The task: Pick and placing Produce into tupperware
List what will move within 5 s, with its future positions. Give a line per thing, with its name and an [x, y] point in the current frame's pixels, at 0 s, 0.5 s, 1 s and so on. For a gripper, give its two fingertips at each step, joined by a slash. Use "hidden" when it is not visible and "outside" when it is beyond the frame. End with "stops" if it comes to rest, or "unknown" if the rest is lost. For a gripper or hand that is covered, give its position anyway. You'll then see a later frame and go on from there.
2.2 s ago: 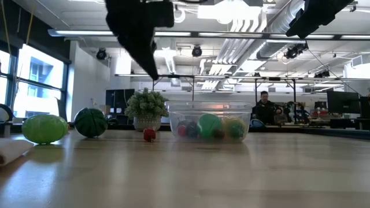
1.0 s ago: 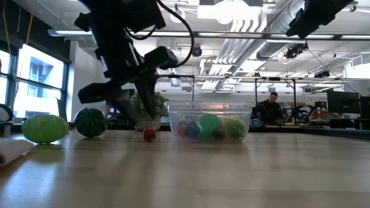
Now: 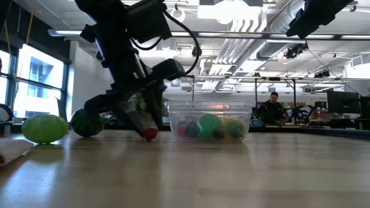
red cherry with stem: [150, 134] [151, 135] [151, 135] [151, 136] [152, 136] [153, 135] [153, 135] [153, 135] [160, 95] [185, 60] [190, 88]
dark green toy watermelon: [87, 122] [85, 122] [89, 122] [93, 122] [95, 122] [91, 122] [87, 122] [88, 122] [92, 122] stops
robot's left gripper: [144, 126]/[160, 119] [146, 130]/[161, 124] [147, 130]/[159, 125] [149, 129]/[152, 128] [157, 126]/[157, 126] [153, 127]/[153, 128] [153, 128]/[153, 129] [154, 128]/[154, 129] [159, 95]/[160, 94] [186, 43]/[187, 42] [193, 90]/[194, 90]

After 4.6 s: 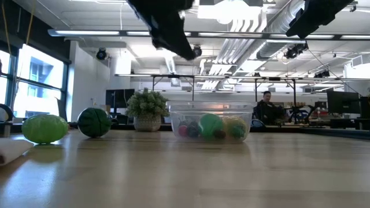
red cherry with stem: [191, 54] [190, 96] [191, 105] [191, 107] [190, 115] [190, 116] [189, 119] stops
robot's left gripper: [191, 49]/[192, 47] [192, 93]/[194, 93] [192, 101]/[194, 101] [192, 102]/[193, 101] [191, 108]/[193, 108] [191, 108]/[193, 108] [194, 98]/[196, 97] [171, 71]/[175, 69] [155, 63]/[165, 62] [126, 56]/[136, 56] [111, 55]/[122, 56]

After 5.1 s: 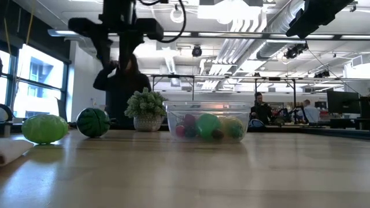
dark green toy watermelon: [93, 122] [91, 122] [90, 122] [91, 122] [92, 122] [92, 122] [90, 122] [86, 122] [90, 120] [105, 110] [121, 100]
robot's left gripper: [108, 60]/[121, 61] [84, 86]/[107, 83] [70, 96]/[106, 94] [73, 107]/[110, 103] [75, 119]/[115, 115] [73, 126]/[114, 123] [72, 128]/[112, 126] [75, 128]/[103, 127] [76, 128]/[104, 127] [78, 127]/[106, 126] [105, 111]/[130, 109]

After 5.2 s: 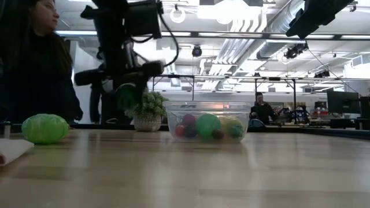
red cherry with stem: [189, 120] [189, 120] [189, 120] [189, 120] [189, 120] [190, 121] [194, 124] [197, 126] stops
dark green toy watermelon: [127, 96] [164, 58] [184, 66] [197, 78] [197, 93] [195, 102] [193, 108] [191, 115] [193, 116] stops
robot's left gripper: [118, 103]/[140, 100] [157, 67]/[174, 60] [184, 56]/[196, 49] [194, 87]/[207, 83] [192, 97]/[202, 94] [191, 103]/[201, 101] [193, 106]/[202, 105] [190, 106]/[201, 106] [192, 91]/[203, 87] [174, 51]/[178, 45] [150, 46]/[156, 40]

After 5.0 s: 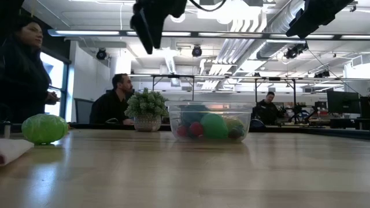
light green toy cabbage: [45, 129] [45, 129] [45, 129] [45, 129] [45, 129] [45, 129] [45, 129] [51, 128] [54, 128] [54, 128] [63, 123]
robot's left gripper: [150, 46]/[156, 40] [121, 43]/[121, 36] [88, 58]/[72, 49] [79, 77]/[59, 64] [72, 92]/[52, 83] [62, 109]/[37, 102] [61, 117]/[33, 117] [66, 122]/[41, 126] [66, 122]/[44, 126] [66, 122]/[46, 126] [66, 122]/[48, 126]

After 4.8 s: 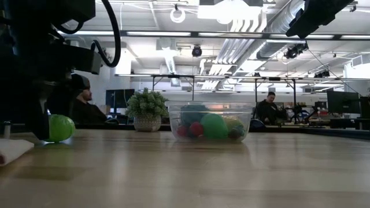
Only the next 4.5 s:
light green toy cabbage: [55, 128] [74, 114] [164, 23] [206, 43] [222, 77] [219, 98] [214, 104] [212, 106] [218, 110] [223, 113]
robot's left gripper: [66, 122]/[47, 126] [81, 110]/[63, 113] [165, 23]/[163, 21] [211, 31]/[212, 21] [228, 79]/[230, 75] [219, 95]/[221, 94] [214, 101]/[215, 99] [213, 101]/[215, 100] [212, 101]/[215, 100] [190, 76]/[195, 68]

